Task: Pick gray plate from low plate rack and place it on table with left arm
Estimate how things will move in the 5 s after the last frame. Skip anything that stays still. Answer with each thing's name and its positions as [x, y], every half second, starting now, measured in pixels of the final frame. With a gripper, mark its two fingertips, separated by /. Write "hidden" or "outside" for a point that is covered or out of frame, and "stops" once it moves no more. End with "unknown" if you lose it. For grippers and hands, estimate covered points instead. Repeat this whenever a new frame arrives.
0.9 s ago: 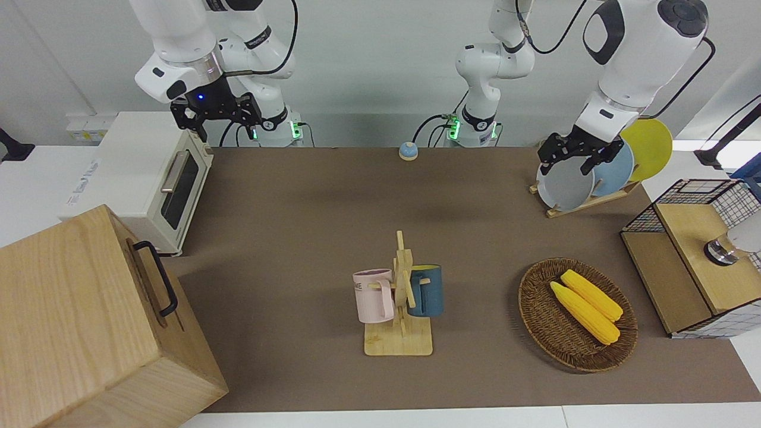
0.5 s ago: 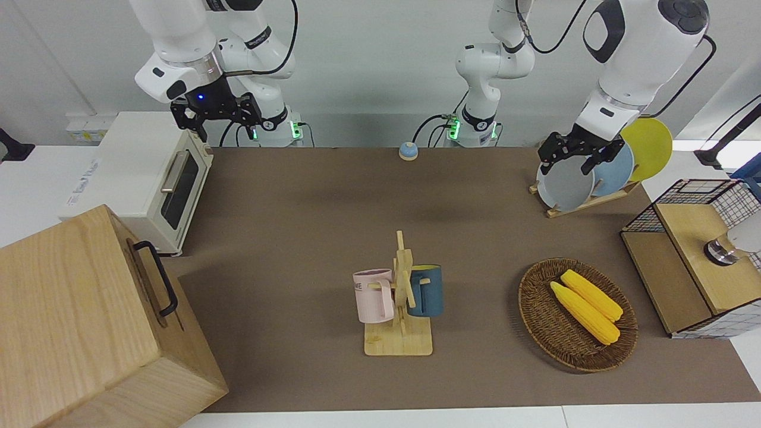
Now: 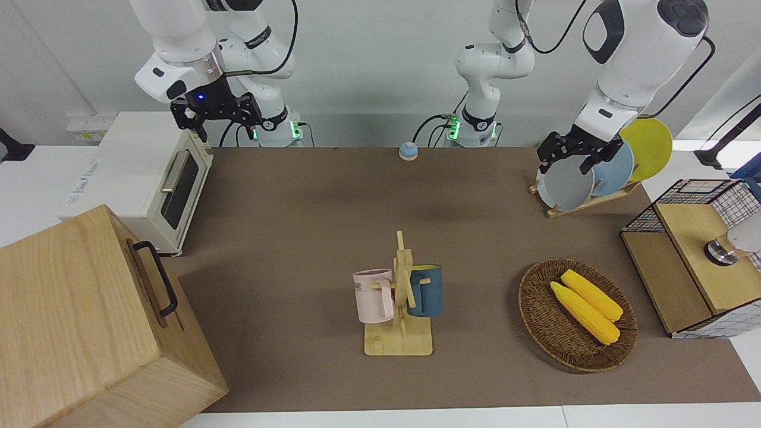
gray plate: [565, 181] [565, 181] [565, 181] [565, 181] [565, 181] [565, 181] [565, 181] [565, 181] [567, 178] [565, 173] [550, 171]
robot's left gripper: [544, 171]/[581, 171] [541, 164]/[577, 164] [531, 156]/[565, 156] [538, 159]/[571, 157] [566, 164]/[597, 157] [576, 161]/[608, 152] [573, 168]/[603, 157] [576, 168]/[595, 160] [584, 165]/[588, 164] [593, 154]/[598, 153] [584, 151]/[589, 150]

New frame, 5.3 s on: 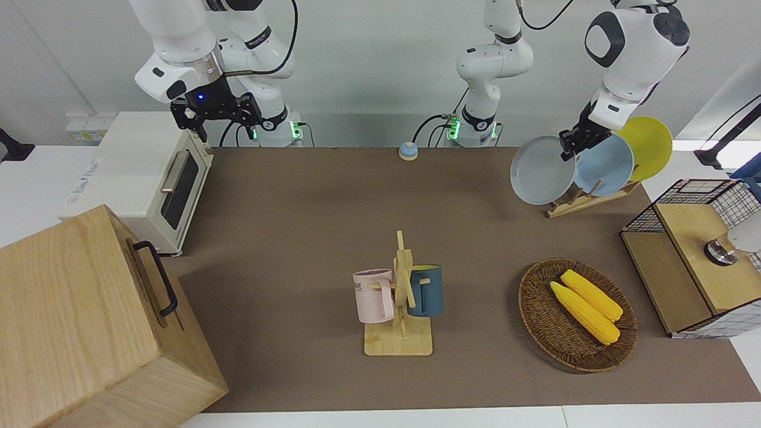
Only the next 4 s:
gray plate: [542, 170] [509, 180] [494, 188] [486, 200] [482, 204] [480, 208] stops
robot's left gripper: [566, 157]/[570, 157] [531, 172]/[535, 173] [518, 184]/[521, 185] [509, 198]/[512, 199] [505, 200]/[510, 202] [501, 197]/[518, 203] [507, 197]/[528, 204] [532, 180]/[561, 184] [545, 163]/[580, 164]

